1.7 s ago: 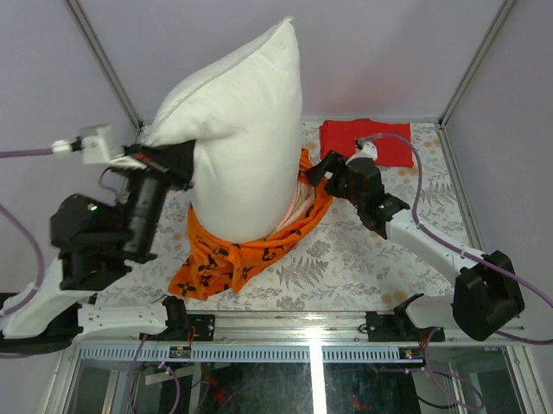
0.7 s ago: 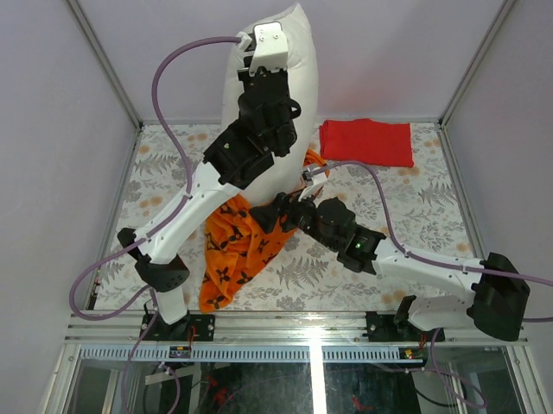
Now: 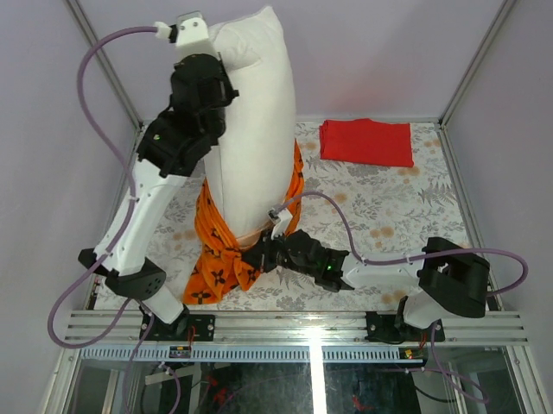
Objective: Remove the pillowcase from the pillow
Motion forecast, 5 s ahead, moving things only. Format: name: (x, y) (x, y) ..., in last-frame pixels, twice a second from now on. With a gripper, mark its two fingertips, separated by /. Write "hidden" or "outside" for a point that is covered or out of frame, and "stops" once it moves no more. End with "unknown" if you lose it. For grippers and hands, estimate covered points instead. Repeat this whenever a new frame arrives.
white pillow: (251, 125) (259, 125) (267, 129) (276, 135) (267, 138) (231, 144) (242, 138) (229, 149) (192, 159) (190, 150) (213, 135)
orange patterned pillowcase: (239, 239) (246, 239) (249, 240) (249, 241) (248, 241) (242, 244) (242, 247) (241, 249) (237, 251) (230, 251) (226, 244)
robot's left gripper: (211, 69)/(214, 69) (224, 79)/(227, 79) (251, 96)/(253, 97) (264, 99)/(266, 100) (241, 110)/(243, 111) (186, 126)/(188, 126) (201, 125)/(203, 126) (195, 131)/(197, 131) (113, 177)/(115, 177) (137, 123)/(139, 123) (175, 82)/(177, 81)
robot's right gripper: (240, 256)/(240, 256) (265, 211)/(289, 199) (328, 151)/(346, 160) (287, 164)/(294, 168) (287, 172)/(287, 172) (276, 179)/(283, 183) (278, 169)/(295, 175) (275, 188)/(275, 188) (269, 190)/(269, 190) (278, 194)/(300, 197) (280, 197)/(303, 190)

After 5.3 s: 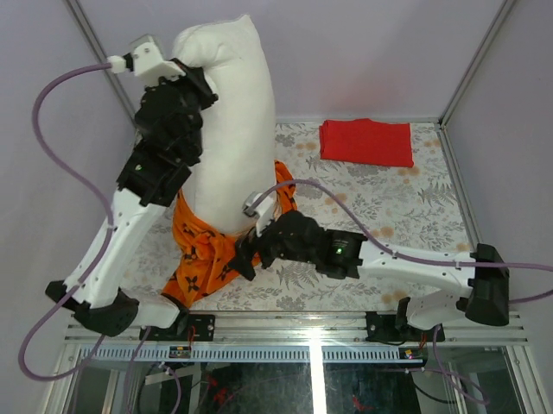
white pillow: (226, 125) (230, 123) (222, 130) (207, 142) (207, 140) (210, 140) (216, 141) (220, 142) stops
orange patterned pillowcase: (223, 239) (225, 239) (234, 238) (260, 232) (283, 221) (281, 224) (282, 225) (285, 224) (289, 223) (289, 224) (291, 227)
robot's left gripper: (193, 70)/(195, 68) (200, 68)/(202, 67) (189, 65)/(192, 64) (121, 89)/(123, 87) (130, 93)/(132, 91) (138, 83)/(140, 82) (162, 78)/(165, 76) (159, 83)/(162, 81) (158, 87)/(161, 86) stops
robot's right gripper: (228, 262)/(247, 237) (200, 243)/(221, 215) (218, 249)/(218, 249) (290, 231)/(290, 231) (334, 200)/(334, 200) (307, 204)/(332, 200) (231, 276)/(246, 251) (231, 254)/(248, 233) (285, 280)/(285, 280) (243, 263)/(263, 242) (233, 217)/(254, 200)

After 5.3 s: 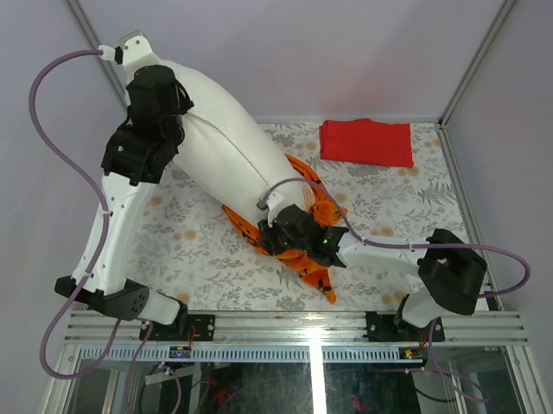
white pillow: (223, 145) (223, 149) (231, 150) (246, 149) (260, 148) (263, 147) (273, 149) (290, 137) (272, 140) (238, 141) (171, 104)
orange patterned pillowcase: (292, 229) (293, 231) (296, 233) (300, 237) (304, 241) (306, 243) (315, 246) (329, 245) (334, 241) (331, 242) (327, 241)
robot's left gripper: (164, 89)/(167, 88) (167, 84)/(169, 83) (157, 90)/(160, 89) (216, 74)/(218, 74) (239, 135)/(240, 138) (244, 148)/(244, 152) (247, 156)/(246, 160) (247, 125)/(247, 128) (175, 91)/(177, 90) (137, 104)/(137, 102) (84, 32)/(85, 31)
robot's right gripper: (259, 241)/(264, 237) (277, 257)/(277, 257) (281, 264)/(293, 259) (287, 234)/(301, 215) (345, 160)/(356, 168) (315, 172)/(330, 182) (309, 189)/(309, 189) (375, 209)/(375, 209) (376, 214)/(376, 214) (372, 219)/(372, 219) (380, 225)/(380, 225)

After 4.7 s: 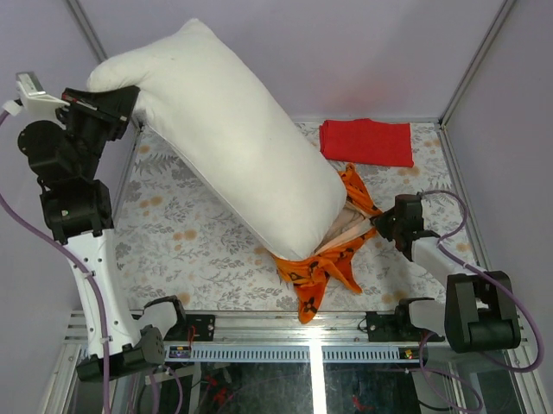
white pillow: (228, 135) (130, 82) (124, 154) (134, 178) (149, 184) (164, 190) (168, 196) (167, 203) (167, 210) (156, 201) (156, 199)
robot's left gripper: (127, 86)/(127, 84) (47, 18)/(48, 17) (56, 72)/(58, 70) (174, 127)/(176, 126) (188, 134)/(190, 133) (168, 135)/(189, 123) (220, 133)/(246, 132) (236, 193)/(264, 190) (214, 184)/(222, 184) (199, 152)/(200, 152) (184, 146)/(185, 146)
robot's right gripper: (374, 220)/(374, 220) (383, 226)/(383, 226) (383, 227)/(383, 227) (383, 227)/(383, 227) (381, 227)/(381, 227) (380, 227)/(380, 227) (377, 225)/(377, 225) (375, 224)/(375, 224) (375, 224)/(375, 224) (373, 225)/(373, 225) (370, 227)/(370, 227)

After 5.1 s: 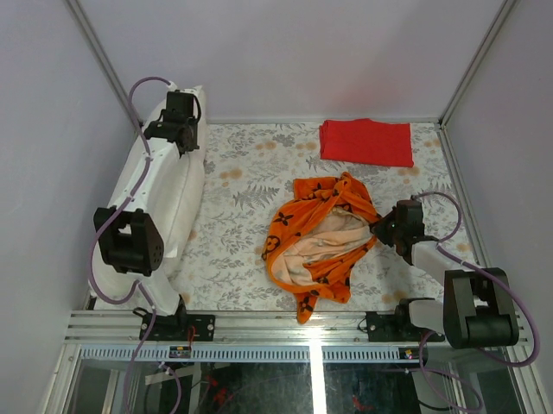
white pillow: (156, 198) (152, 194) (156, 194) (176, 204) (188, 210) (138, 197) stops
orange patterned pillowcase: (321, 240) (320, 240) (319, 240) (318, 240) (318, 240) (318, 240) (307, 241) (307, 243) (299, 243) (285, 242) (278, 241)
robot's left gripper: (182, 145)/(184, 145) (164, 131)/(166, 131) (145, 90)/(150, 90) (245, 156)/(275, 175) (232, 212)/(260, 209) (178, 179)/(205, 166) (244, 175)/(274, 176) (278, 153)/(305, 155) (298, 187)/(298, 187) (231, 195)/(231, 195) (222, 215)/(223, 215)
robot's right gripper: (369, 227)/(369, 227) (368, 228)/(368, 228) (368, 228)/(368, 228) (365, 226)/(365, 226) (365, 226)/(365, 226) (365, 226)/(365, 226) (320, 208)/(320, 208) (316, 217)/(316, 217) (299, 222)/(322, 219) (310, 201)/(334, 201) (335, 244)/(351, 254)

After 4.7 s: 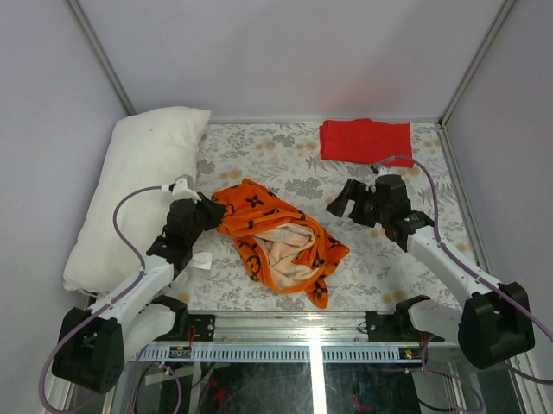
orange patterned pillowcase: (278, 241) (278, 241) (279, 233) (282, 213) (289, 171) (294, 155) (296, 182) (298, 208) (297, 210) (297, 210) (298, 215)
robot's left gripper: (224, 206)/(225, 206) (222, 216)/(223, 216) (221, 217)/(222, 217) (211, 135)/(212, 135) (143, 81)/(145, 81) (59, 76)/(60, 77) (210, 79)/(211, 79) (232, 97)/(254, 89) (237, 147)/(261, 142) (252, 225)/(255, 224) (262, 270)/(263, 270)
robot's right gripper: (327, 208)/(348, 214) (335, 254)/(348, 264) (336, 250)/(336, 250) (358, 142)/(358, 142) (422, 67)/(422, 67) (541, 95)/(541, 95) (400, 79)/(400, 79) (381, 99)/(388, 108) (352, 152)/(358, 158) (322, 234)/(322, 234) (329, 257)/(329, 257)

